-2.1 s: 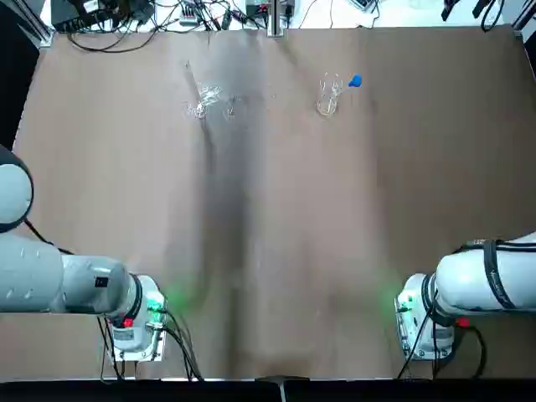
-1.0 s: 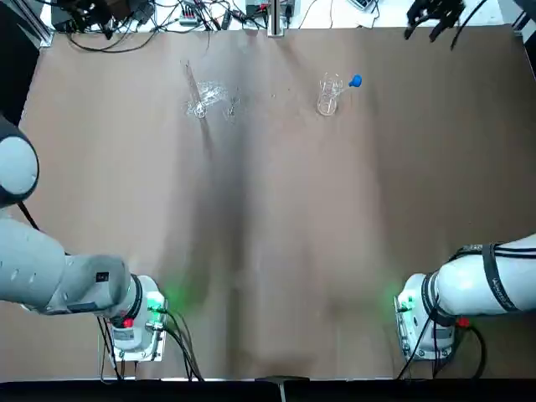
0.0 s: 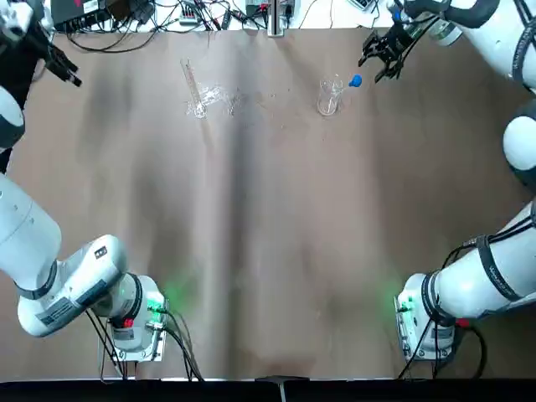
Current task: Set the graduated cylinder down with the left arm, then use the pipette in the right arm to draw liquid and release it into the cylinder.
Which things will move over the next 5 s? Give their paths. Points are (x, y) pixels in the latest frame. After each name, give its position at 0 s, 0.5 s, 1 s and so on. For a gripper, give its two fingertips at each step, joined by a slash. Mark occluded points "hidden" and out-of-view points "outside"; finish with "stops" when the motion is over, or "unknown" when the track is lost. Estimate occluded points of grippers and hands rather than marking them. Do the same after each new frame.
left gripper: (71, 77)/(80, 85) (104, 76)/(109, 88) (137, 74)/(138, 92) (168, 73)/(166, 95) (177, 71)/(175, 95) (186, 80)/(184, 104) (193, 84)/(191, 108) (194, 86)/(193, 111) (196, 89)/(194, 113) (202, 91)/(199, 116) (200, 93)/(199, 110)
right gripper: (359, 64)/(376, 80) (357, 70)/(371, 83) (355, 76)/(366, 86) (353, 81)/(361, 89) (353, 81)/(358, 87) stops

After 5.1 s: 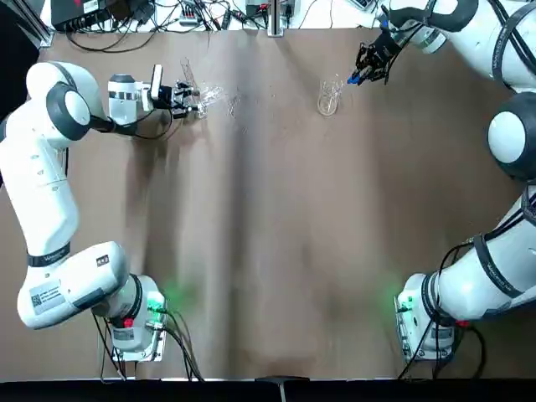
clear glass graduated cylinder: (193, 90) (193, 91) (193, 92) (194, 93) (201, 85) (226, 77) (260, 83) (277, 94) (276, 100) stops
glass pipette with blue bulb: (342, 89) (342, 88) (342, 87) (342, 87) (342, 87) (343, 87) (343, 86) (343, 84) (344, 82) (347, 78) (348, 75)
left gripper: (200, 93)/(198, 109) (198, 95)/(197, 106) (200, 95)/(199, 106) (202, 95)/(201, 106) (209, 88)/(208, 98) (233, 80)/(232, 90) (265, 85)/(265, 95) (281, 96)/(281, 106) (281, 104)/(281, 114) (274, 95)/(275, 118) (264, 91)/(265, 114)
right gripper: (352, 77)/(358, 84) (352, 77)/(358, 83) (352, 75)/(358, 82) (352, 75)/(358, 82) (352, 75)/(359, 82) (352, 75)/(359, 82) (352, 73)/(360, 81) (353, 70)/(361, 77) (355, 67)/(363, 75) (358, 62)/(366, 71) (361, 59)/(368, 67)

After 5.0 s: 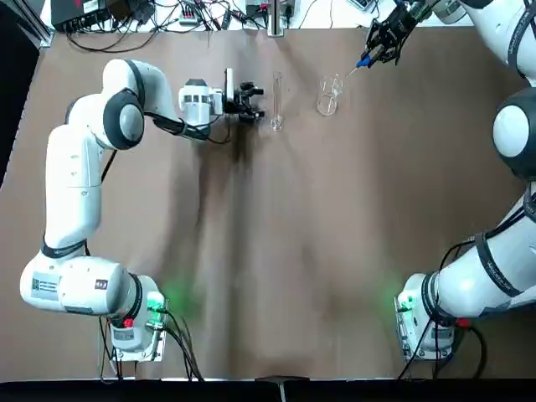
glass pipette with blue bulb: (348, 75) (349, 72) (351, 70) (353, 67) (353, 63) (350, 59) (344, 56) (338, 53) (332, 51) (326, 49) (318, 49)
left gripper: (264, 91)/(265, 114) (229, 73)/(227, 90) (207, 52)/(206, 65) (176, 51)/(165, 54) (148, 40)/(124, 40) (138, 32)/(108, 35) stops
right gripper: (361, 59)/(368, 67) (363, 55)/(370, 63) (364, 53)/(372, 61) (368, 49)/(376, 57) (369, 44)/(376, 53) (366, 39)/(373, 49) (361, 36)/(368, 46) (355, 33)/(362, 43) (349, 30)/(357, 41) (344, 27)/(352, 38) (337, 26)/(344, 38)

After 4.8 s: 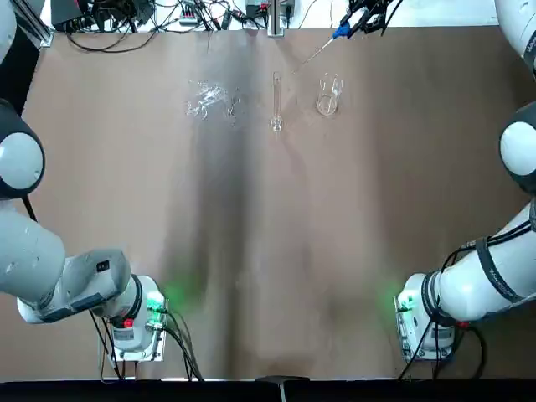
glass pipette with blue bulb: (322, 48) (312, 50) (309, 46) (308, 45) (306, 47) (305, 49) (304, 52) stops
right gripper: (341, 25)/(348, 37) (330, 27)/(338, 39) (327, 24)/(335, 36) (326, 22)/(333, 34) (324, 24)/(331, 37) (323, 27)/(330, 40) (321, 30)/(328, 43) (320, 33)/(327, 44) stops

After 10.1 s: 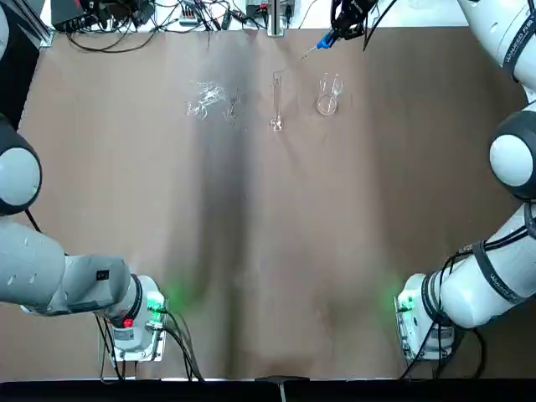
glass pipette with blue bulb: (305, 56) (306, 55) (309, 49) (328, 30) (340, 32) (349, 44) (357, 57) (353, 69) (350, 75) (348, 80) (345, 87)
right gripper: (325, 39)/(328, 45) (327, 39)/(330, 45) (330, 34)/(333, 40) (349, 17)/(352, 22) (361, 18)/(365, 24) (369, 30)/(372, 36) (376, 43)/(380, 48) (370, 54)/(374, 58) (366, 59)/(371, 64) (360, 59)/(370, 65) (353, 54)/(372, 62)

